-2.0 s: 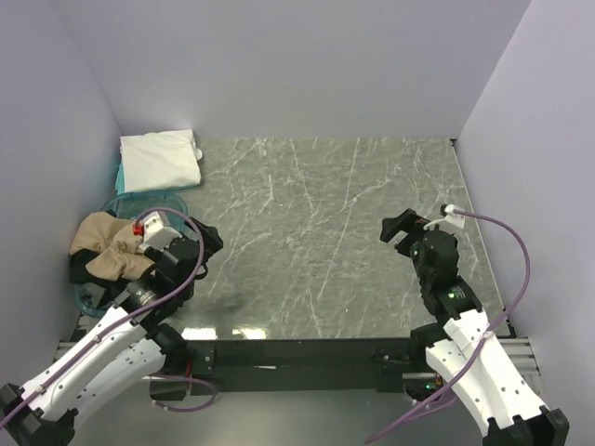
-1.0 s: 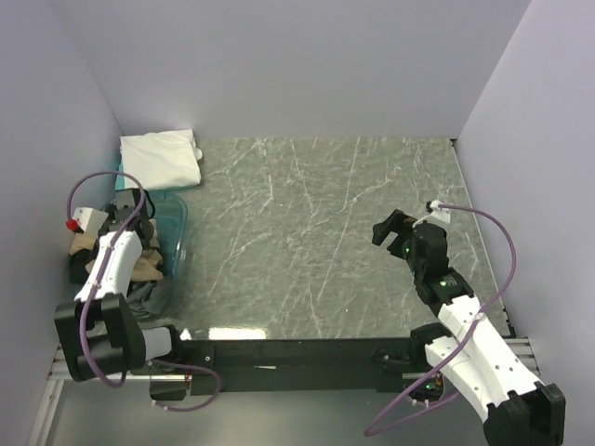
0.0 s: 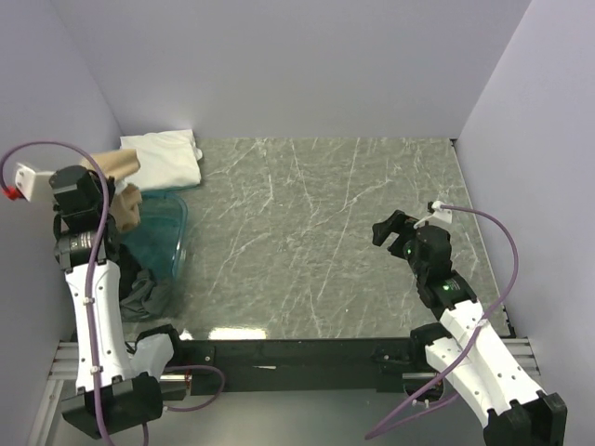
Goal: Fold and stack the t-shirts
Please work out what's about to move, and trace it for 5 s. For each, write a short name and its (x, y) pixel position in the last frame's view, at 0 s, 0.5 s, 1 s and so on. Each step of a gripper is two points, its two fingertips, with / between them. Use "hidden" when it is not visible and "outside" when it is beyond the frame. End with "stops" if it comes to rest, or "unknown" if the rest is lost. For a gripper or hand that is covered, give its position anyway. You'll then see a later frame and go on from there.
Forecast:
tan t-shirt: (113, 190) (281, 156) (355, 274) (356, 276) (356, 276) (354, 274) (347, 272) (347, 272) (346, 270) (331, 240) (331, 207)
robot's left gripper: (99, 176)/(100, 175) (265, 145)/(265, 145) (258, 195)/(287, 192) (287, 253)/(313, 256) (340, 285)/(342, 286) (299, 258)/(299, 258) (271, 256)/(271, 256) (270, 256)/(270, 256) (268, 252)/(268, 252) (253, 189)/(253, 189) (173, 151)/(173, 151)
robot's right gripper: (375, 225)/(401, 234) (379, 224)/(405, 234) (389, 224)/(415, 238) (389, 236)/(415, 253) (394, 232)/(419, 250) (387, 236)/(413, 251) (365, 215)/(389, 225) (361, 222)/(379, 229) (374, 219)/(374, 219) (416, 182)/(416, 182) (508, 165)/(508, 165)

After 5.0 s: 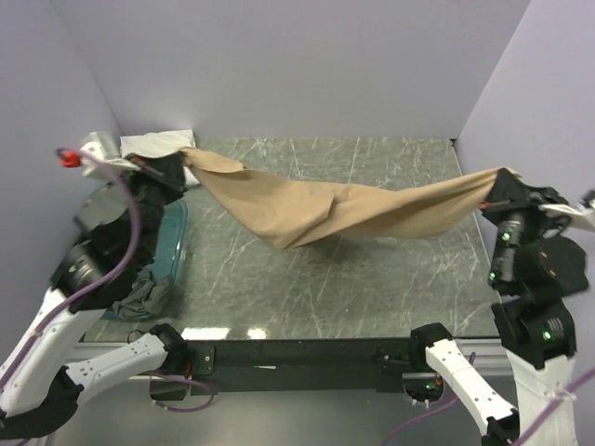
tan t-shirt: (331, 205) (326, 228) (337, 243) (328, 250) (324, 252) (324, 252) (324, 252) (324, 252) (322, 251) (317, 243) (313, 226)
robot's left gripper: (179, 152)/(179, 152) (78, 165)/(78, 165) (196, 141)/(199, 139) (219, 190)/(246, 175) (243, 243)/(274, 237) (223, 249)/(253, 236) (300, 300)/(328, 316) (330, 321)/(343, 334) (330, 316)/(330, 316) (300, 306)/(300, 306) (287, 269)/(287, 269)
robot's right gripper: (502, 165)/(502, 165) (575, 172)/(575, 172) (477, 120)/(477, 120) (395, 164)/(419, 172) (379, 203)/(403, 213) (322, 269)/(347, 269) (371, 239)/(396, 250) (387, 237)/(408, 251) (388, 238)/(407, 251) (376, 246)/(393, 255) (385, 231)/(385, 231)

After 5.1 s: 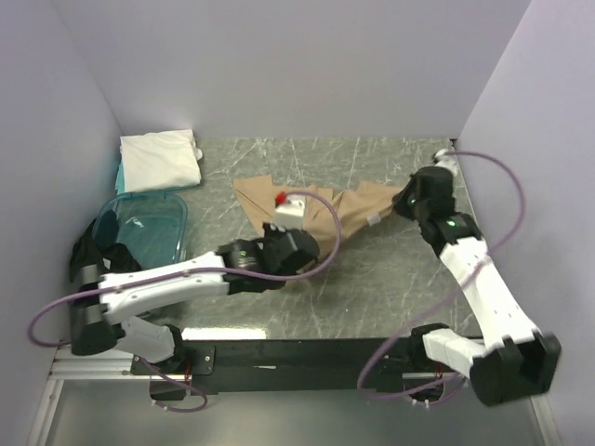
tan t-shirt: (311, 221) (362, 182) (353, 180) (327, 158) (318, 136) (318, 184) (317, 224) (314, 238) (314, 238) (316, 236) (321, 232)
robot's left gripper: (286, 238)/(286, 238) (236, 131)/(236, 131) (217, 78)/(217, 78) (214, 35)/(214, 35) (210, 97)/(210, 97) (269, 266)/(269, 266) (276, 316)/(276, 316) (277, 307)/(309, 317) (262, 220)/(292, 216) (252, 215)/(279, 209) (261, 238)/(289, 233)
robot's right gripper: (396, 198)/(396, 198) (467, 127)/(467, 127) (479, 93)/(479, 93) (409, 44)/(409, 44) (411, 98)/(411, 98) (395, 243)/(395, 243) (396, 274)/(397, 275) (398, 247)/(421, 262) (385, 229)/(408, 242) (380, 224)/(402, 236) (377, 197)/(398, 205)

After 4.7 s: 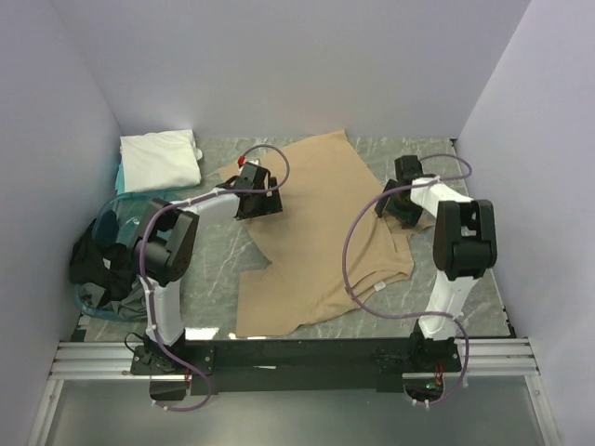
robot's left gripper: (252, 217)/(279, 212) (283, 263)/(311, 260) (285, 282)/(316, 285) (235, 245)/(264, 234) (227, 254)/(255, 242) (225, 251)/(251, 238) (217, 260)/(245, 247) (229, 209)/(257, 198) (229, 199)/(255, 190) (232, 188)/(257, 180) (229, 202)/(254, 192)
robot's right gripper: (381, 216)/(403, 227) (370, 182)/(391, 188) (350, 164)/(372, 166) (372, 196)/(398, 204) (376, 247)/(400, 257) (398, 246)/(420, 260) (413, 239)/(436, 254) (397, 193)/(420, 205) (389, 189)/(412, 195) (390, 182)/(412, 185) (393, 210)/(416, 215)

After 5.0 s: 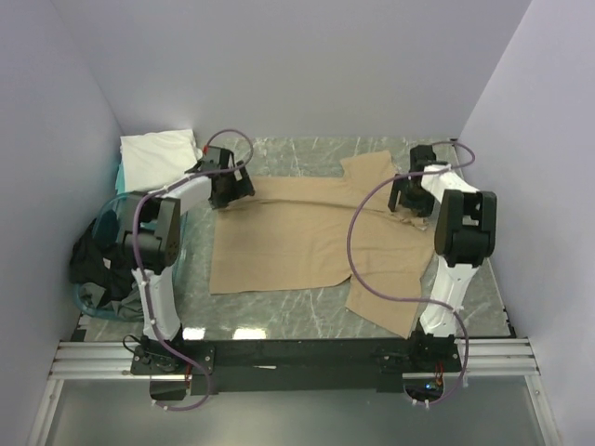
robot's left gripper: (228, 206)/(253, 195) (226, 210)/(251, 199) (227, 207)/(252, 197) (225, 200)/(250, 189) (227, 191)/(251, 181) (231, 181)/(256, 172) (235, 204)/(262, 195) (230, 229)/(256, 219) stops
robot's right gripper: (393, 213)/(417, 218) (384, 192)/(407, 198) (367, 184)/(384, 189) (373, 177)/(382, 181) (392, 166)/(401, 171) (392, 159)/(401, 163) (399, 162)/(411, 167) (391, 196)/(401, 199) (393, 184)/(403, 187) (392, 174)/(406, 177) (398, 157)/(425, 166)

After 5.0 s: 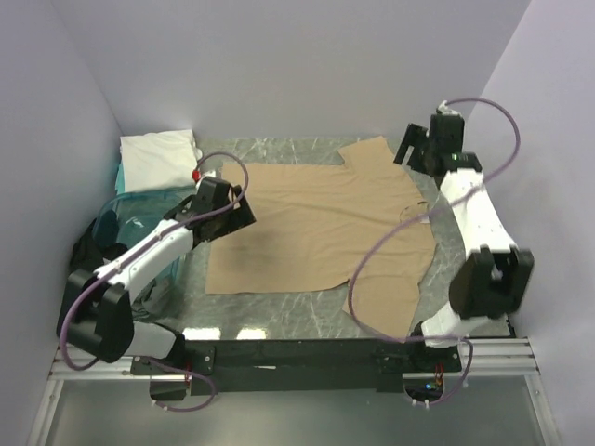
tan t-shirt: (326, 233) (326, 233) (326, 233) (326, 233) (326, 233) (326, 233) (326, 233) (325, 231) (325, 231) (324, 223) (323, 215)
robot's left gripper: (225, 232)/(253, 219) (202, 296)/(227, 275) (211, 292)/(219, 285) (216, 286)/(216, 286) (215, 282)/(215, 282) (213, 280)/(213, 280) (213, 281)/(213, 281) (209, 284)/(209, 284) (209, 283)/(209, 283) (217, 257)/(217, 257) (215, 237)/(215, 237)
robot's right gripper: (397, 160)/(425, 169) (393, 218)/(418, 234) (398, 217)/(422, 234) (388, 234)/(413, 250) (357, 300)/(386, 308) (367, 328)/(386, 332) (376, 327)/(376, 327) (382, 322)/(382, 322) (386, 316)/(386, 316) (387, 264)/(387, 264) (381, 233)/(381, 233)

